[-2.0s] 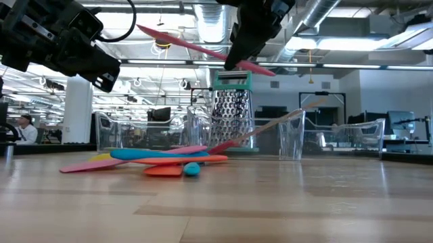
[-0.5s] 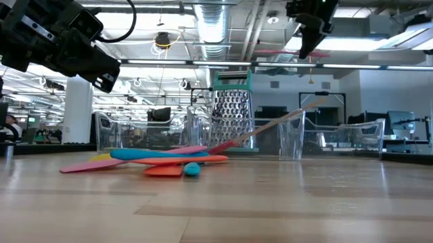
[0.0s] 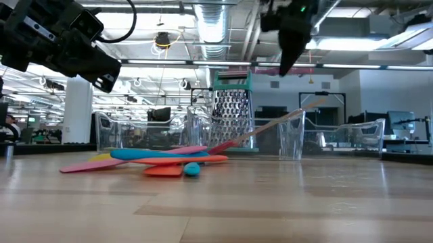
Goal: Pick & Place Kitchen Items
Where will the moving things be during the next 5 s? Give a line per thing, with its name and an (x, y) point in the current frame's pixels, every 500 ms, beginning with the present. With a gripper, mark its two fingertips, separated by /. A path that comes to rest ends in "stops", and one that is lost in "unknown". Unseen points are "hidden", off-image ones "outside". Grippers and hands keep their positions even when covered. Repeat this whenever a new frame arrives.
slim pink silicone spatula: (279, 71) (255, 111) (248, 129) (245, 134) stops
robot's left gripper: (120, 66)/(119, 65) (120, 66)/(120, 65) (120, 66)/(120, 66) (120, 66)/(120, 66) (120, 66)/(120, 66) (120, 66)/(120, 66) (122, 67)/(122, 67) (135, 61)/(135, 61) (132, 77)/(132, 77) (147, 74)/(147, 74) (158, 105)/(158, 105)
robot's right gripper: (280, 77)/(280, 77) (265, 119)/(265, 119) (261, 122)/(261, 121) (258, 107)/(258, 106) (254, 75)/(254, 75) (222, 54)/(222, 54) (202, 39)/(202, 39) (211, 47)/(211, 47) (221, 51)/(221, 51) (270, 43)/(270, 43) (294, 73)/(294, 73)

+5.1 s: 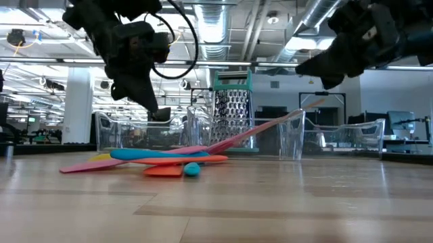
robot's left gripper: (156, 111)/(156, 111) (155, 112)/(155, 112) (159, 109)/(159, 109) (161, 108)/(161, 108) (145, 129)/(147, 127) (156, 132)/(162, 126) (196, 84)/(198, 82) (181, 120)/(182, 120) (168, 131)/(170, 130) (159, 141)/(166, 138) (155, 152)/(162, 149)
robot's right gripper: (295, 68)/(295, 68) (302, 44)/(302, 44) (293, 53)/(293, 53) (295, 56)/(295, 56) (295, 79)/(295, 79) (293, 82)/(293, 82) (296, 89)/(296, 89) (298, 94)/(298, 94) stops

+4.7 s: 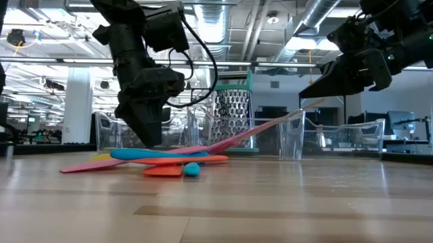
yellow silicone spoon: (139, 157) (139, 157) (139, 156) (139, 156) (140, 131) (169, 83) (208, 58) (247, 41) (271, 42) (279, 46) (280, 47)
robot's left gripper: (151, 147)/(158, 145) (156, 152)/(164, 148) (154, 165)/(162, 163) (158, 162)/(160, 161) (159, 137)/(160, 137) (175, 84)/(175, 84) (217, 33)/(218, 32) (257, 30)/(257, 30) (272, 34)/(272, 34) (288, 36)/(288, 36) (286, 40)/(286, 40)
robot's right gripper: (298, 96)/(298, 96) (298, 96)/(298, 96) (298, 96)/(298, 96) (299, 96)/(299, 96) (299, 96)/(299, 96) (292, 79)/(292, 79) (284, 26)/(284, 30) (279, 9)/(278, 21) (278, 12)/(277, 23) (278, 16)/(277, 25) (278, 18)/(278, 21)

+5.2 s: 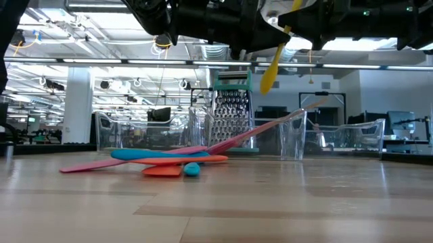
yellow silicone spoon: (280, 48) (281, 47) (300, 62) (312, 91) (323, 120) (333, 138) (330, 154) stops
robot's left gripper: (286, 40)/(286, 40) (277, 27)/(281, 22) (247, 22)/(249, 18) (213, 45)/(214, 42) (208, 42)/(208, 41) (208, 42)/(208, 41) (208, 42)/(208, 41) (208, 41)/(209, 40) (209, 40)/(209, 39) (210, 38)/(210, 37) (204, 41)/(204, 41)
robot's right gripper: (278, 19)/(278, 22) (278, 18)/(279, 20) (289, 43)/(291, 43) (294, 79)/(295, 77) (298, 114)/(299, 114) (307, 138)/(307, 138) (310, 141)/(311, 136) (296, 91)/(296, 90) (283, 45)/(283, 46) (300, 25)/(300, 25) (308, 29)/(308, 29)

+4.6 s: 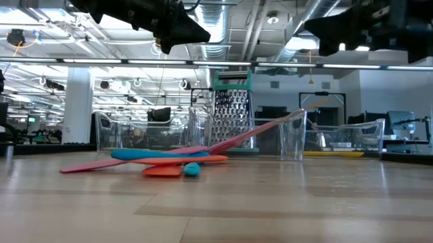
wide pink silicone spatula: (129, 160) (129, 160) (129, 160) (129, 160) (129, 160) (129, 160) (129, 160) (129, 160) (129, 160) (130, 151) (137, 122)
robot's left gripper: (210, 38)/(210, 37) (198, 42)/(198, 42) (183, 47)/(183, 47) (174, 82)/(174, 82) (138, 119)/(138, 119) (140, 142)/(144, 140) (144, 145)/(150, 142) (140, 162)/(147, 160) (140, 171)/(146, 171) (144, 164)/(144, 164) (157, 120)/(157, 120)
robot's right gripper: (304, 23)/(304, 23) (307, 30)/(307, 30) (307, 34)/(307, 34) (307, 40)/(307, 40) (304, 59)/(304, 59) (302, 68)/(302, 68) stops

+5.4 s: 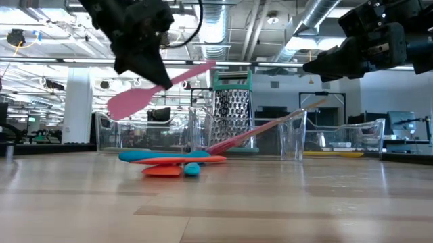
wide pink silicone spatula: (153, 91) (204, 51) (238, 51) (247, 50) (256, 49) (256, 51) (257, 53) (253, 61) (247, 87) (243, 109) (248, 117)
robot's left gripper: (170, 87)/(170, 87) (212, 45)/(212, 45) (244, 45)/(244, 45) (264, 40)/(265, 40) (264, 41)/(265, 41) (263, 43)/(264, 43) (248, 43)/(250, 41) (201, 45)/(202, 43) (183, 69)/(184, 68) stops
robot's right gripper: (302, 67)/(302, 67) (299, 27)/(299, 27) (294, 10)/(289, 17) (268, 19)/(266, 28) (259, 22)/(259, 24) (259, 23)/(259, 24) (259, 25)/(259, 26) (248, 35)/(248, 36) (233, 73)/(233, 73) (215, 79)/(215, 79) (216, 88)/(216, 88)

